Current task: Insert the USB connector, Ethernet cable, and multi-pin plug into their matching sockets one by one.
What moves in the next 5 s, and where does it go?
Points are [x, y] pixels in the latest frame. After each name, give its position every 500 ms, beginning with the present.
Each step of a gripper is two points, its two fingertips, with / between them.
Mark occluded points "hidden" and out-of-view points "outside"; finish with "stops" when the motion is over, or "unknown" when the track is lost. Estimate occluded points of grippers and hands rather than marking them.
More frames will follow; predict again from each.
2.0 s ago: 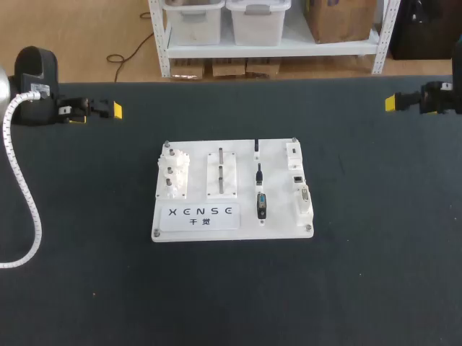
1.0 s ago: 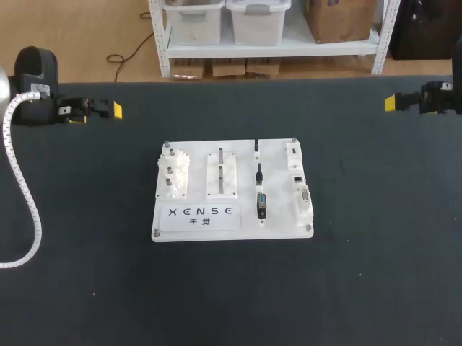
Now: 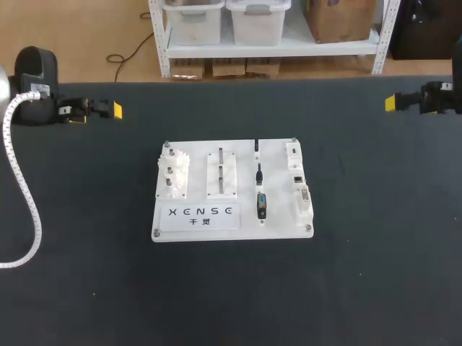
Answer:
robot's right gripper: [388, 107]/[419, 109] [367, 101]/[400, 99] [294, 107]/[334, 102] [258, 131]/[300, 124] [249, 132]/[290, 126] [250, 134]/[292, 130] [244, 137]/[285, 134] [252, 143]/[272, 141] [253, 147]/[270, 146] [254, 146]/[267, 145] [256, 145]/[264, 144]

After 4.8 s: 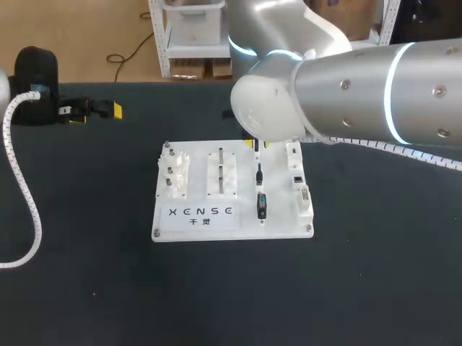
small black USB connector: [256, 146] [257, 145] [260, 138] [276, 133] [293, 138] [297, 143] [297, 144] [297, 143] [296, 146] [295, 146] hidden
robot's right gripper: [255, 146]/[266, 145] [258, 144]/[262, 144] [258, 140]/[262, 140] [273, 129]/[277, 129] [295, 137]/[299, 137] [298, 143]/[301, 142] [298, 143]/[302, 142] [297, 142]/[300, 142] [296, 145]/[300, 144] [293, 144]/[301, 143] [261, 133]/[300, 132]

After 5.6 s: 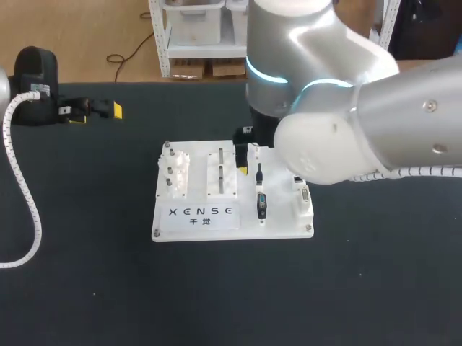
black Ethernet plug: [259, 174] [259, 174] [259, 174] [265, 163] [291, 161] [300, 163] [300, 166] [300, 168] [300, 170] stops
robot's right gripper: [250, 172]/[293, 169] [254, 180]/[273, 178] [258, 178]/[265, 178] [260, 167]/[266, 166] [288, 164]/[295, 164] [298, 167]/[304, 166] [299, 170]/[305, 169] [297, 171]/[303, 170] [299, 173]/[305, 172] [300, 177]/[306, 176] [284, 154]/[310, 152]

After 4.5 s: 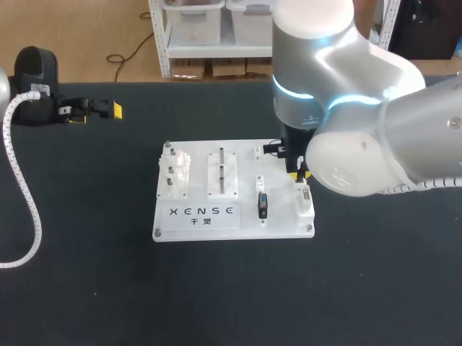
black multi-pin plug: [261, 205] [261, 205] [261, 205] [261, 205] [261, 205] [261, 205] [261, 205] [261, 205] [261, 205] [264, 204] [276, 194]
robot's right gripper: [300, 177]/[306, 176] [284, 154]/[310, 152] [258, 166]/[305, 162] [247, 183]/[293, 178] [248, 182]/[294, 177] [246, 187]/[292, 182] [246, 201]/[292, 198] [256, 203]/[279, 202] [254, 204]/[271, 203] [259, 206]/[268, 205] [263, 201]/[271, 201]

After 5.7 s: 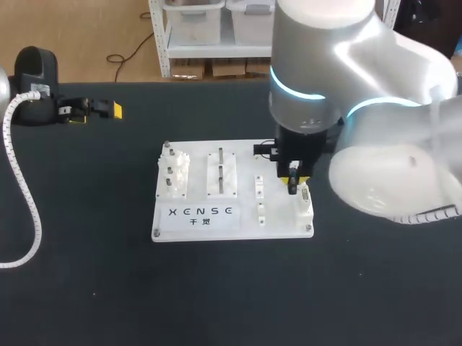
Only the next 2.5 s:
black multi-pin plug: [292, 181] [297, 183] [302, 186] [307, 188] stops
robot's right gripper: [290, 181]/[299, 181] [301, 184]/[310, 184] [304, 186]/[313, 186] [305, 188]/[313, 187] stops

